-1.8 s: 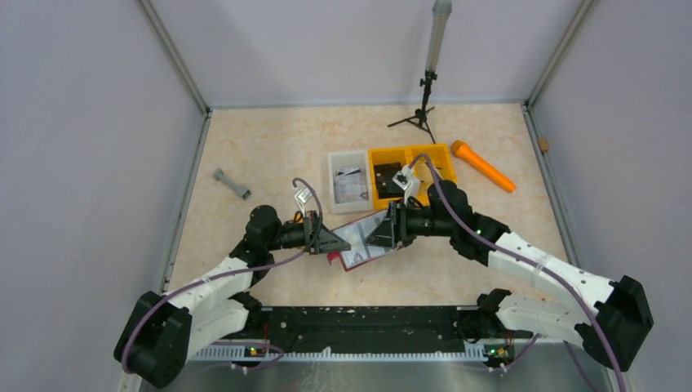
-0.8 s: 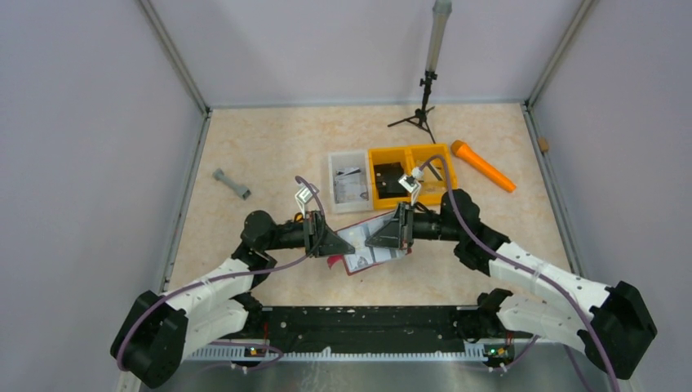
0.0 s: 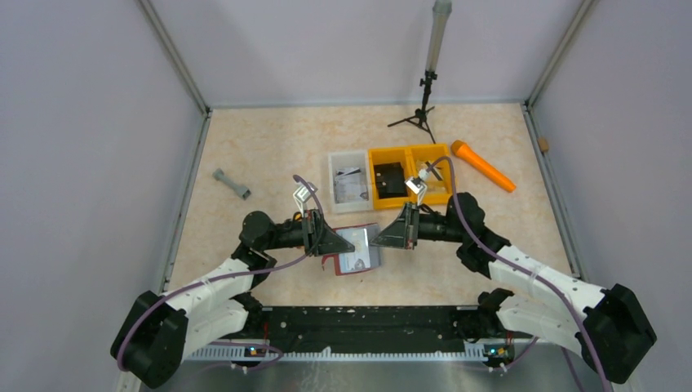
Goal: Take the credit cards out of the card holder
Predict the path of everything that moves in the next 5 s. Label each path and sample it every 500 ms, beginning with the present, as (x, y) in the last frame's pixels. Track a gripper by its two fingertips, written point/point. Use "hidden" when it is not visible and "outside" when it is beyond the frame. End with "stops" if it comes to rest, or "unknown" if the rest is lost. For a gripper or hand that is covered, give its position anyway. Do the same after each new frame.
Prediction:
red card holder: (357, 249) (359, 247) (361, 246) (361, 246) (361, 247) (362, 246) (364, 246) (370, 248) stops
white credit card with black stripe: (357, 249) (357, 248) (359, 247) (360, 246) (363, 247) (367, 246) (369, 246) (371, 248) stops

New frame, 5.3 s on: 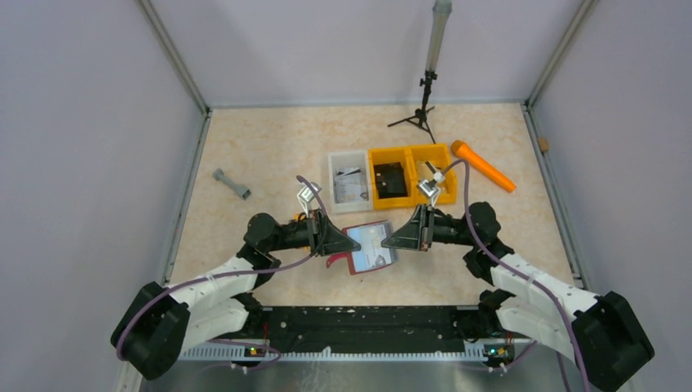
red card holder: (369, 247) (355, 240) (322, 229) (291, 228) (276, 230) (276, 231) (298, 230) (319, 229) (333, 221) (336, 210) (337, 203)
white credit card with black stripe: (377, 246) (382, 240) (378, 220) (360, 191) (349, 180) (349, 183) (350, 186) stops
robot's left gripper: (360, 244)/(360, 244) (353, 241)/(353, 241) (323, 224)/(323, 224) (286, 223)/(286, 223) (278, 228)/(278, 228) (274, 231)/(274, 231) (278, 232)/(278, 232) (317, 234)/(317, 234) (332, 211)/(332, 211) (334, 198)/(334, 198) (331, 199)/(331, 199)
robot's right gripper: (382, 241)/(382, 241) (387, 236)/(387, 236) (390, 216)/(390, 216) (364, 180)/(364, 180) (357, 174)/(357, 174) (351, 173)/(352, 176) (351, 168)/(357, 181) (364, 183)/(381, 189) (383, 212)/(388, 221) (369, 209)/(367, 232) (372, 185)/(361, 208)

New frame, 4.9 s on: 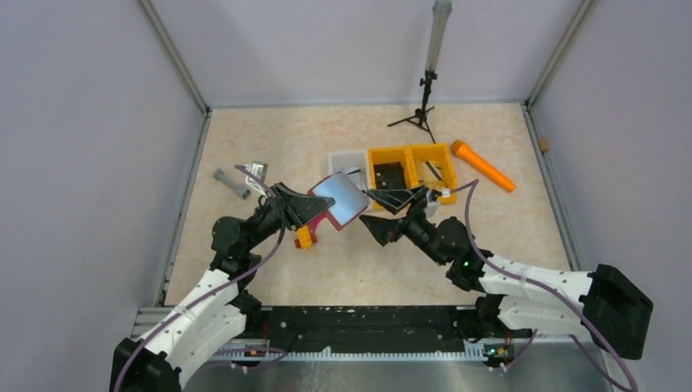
red card holder: (338, 201) (339, 212) (342, 224) (349, 234) (362, 240) (367, 241) (367, 246) (372, 253) (370, 256) (369, 259) (364, 261)
robot's left gripper: (332, 198)/(332, 198) (330, 200)/(330, 200) (330, 224)/(330, 224) (333, 240)/(333, 240) (325, 239)/(334, 239) (325, 241)/(331, 240) (323, 252)/(340, 248) (337, 262)/(345, 262) (354, 257)/(361, 257) stops
robot's right gripper: (369, 192)/(361, 215) (370, 180)/(358, 204) (372, 193)/(369, 205) (370, 220)/(370, 221) (384, 228)/(384, 228) (385, 227)/(386, 227) (383, 232)/(384, 232) (389, 241)/(390, 241) (383, 253)/(393, 252) (381, 257)/(388, 256) (382, 259)/(384, 259)

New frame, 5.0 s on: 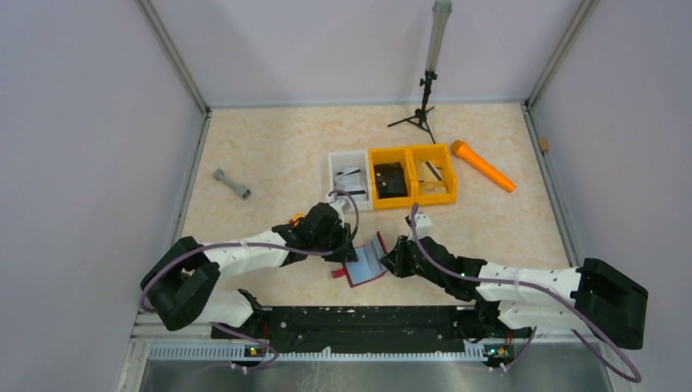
robot's left gripper: (353, 258)/(358, 259) (356, 256)/(370, 257) (370, 257)/(376, 257) (369, 261)/(369, 261) (366, 263)/(366, 263) stops
robot's right gripper: (382, 259)/(383, 259) (381, 258)/(382, 258) (381, 263)/(383, 262) (380, 261)/(385, 260) (380, 265)/(384, 264) (380, 264)/(383, 264) (379, 264)/(380, 264) (373, 265)/(374, 265) stops

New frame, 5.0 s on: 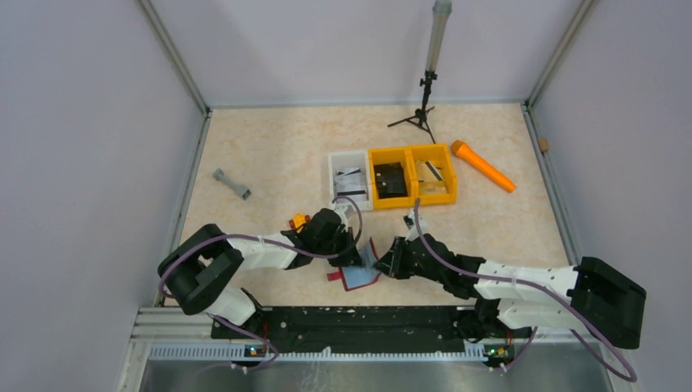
red card holder: (359, 266) (359, 266) (366, 259) (365, 249) (360, 237) (356, 238) (351, 241) (349, 242) (347, 243) (351, 244) (354, 245)
robot's left gripper: (364, 264)/(364, 264) (363, 264)/(363, 264) (338, 259)/(354, 260) (320, 266)/(337, 261) (328, 251)/(339, 249) (339, 243)/(341, 243) (344, 243)/(344, 243) (344, 241)/(344, 241) (343, 242)/(343, 242) (344, 244)/(344, 244) (336, 250)/(341, 250)
robot's right gripper: (374, 264)/(376, 264) (375, 265)/(376, 265) (382, 258)/(383, 258) (387, 251)/(387, 251) (382, 236)/(382, 237) (375, 239)/(376, 239) (367, 243)/(367, 243) (366, 242)/(366, 242) (358, 248)/(363, 246) (362, 249)/(363, 249) (370, 250)/(372, 250)

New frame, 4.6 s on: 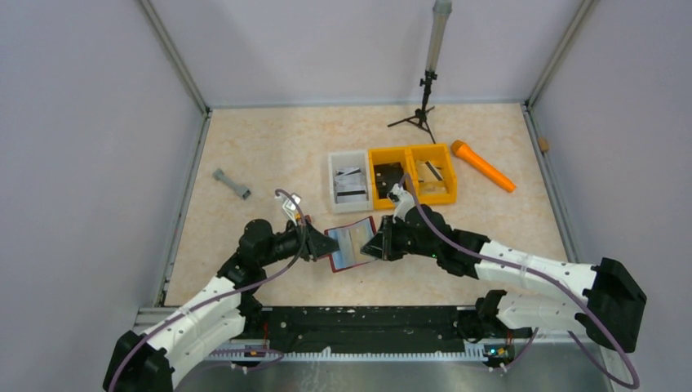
red card holder: (351, 244) (354, 245) (357, 246) (357, 246) (355, 246) (356, 246) (357, 248) (360, 247) (361, 245) (358, 243) (338, 233)
white printed credit card: (342, 247) (343, 248) (345, 249) (345, 249) (343, 249) (343, 249) (344, 250) (347, 248) (348, 246) (353, 243) (370, 231)
robot's right gripper: (363, 249)/(364, 249) (370, 251)/(372, 250) (371, 251)/(372, 251) (370, 252)/(371, 252) (370, 250)/(372, 250) (383, 240)/(401, 238) (363, 245)/(371, 242) (356, 250)/(363, 247) (356, 248)/(356, 248) (360, 245)/(360, 245) (379, 235)/(379, 235)

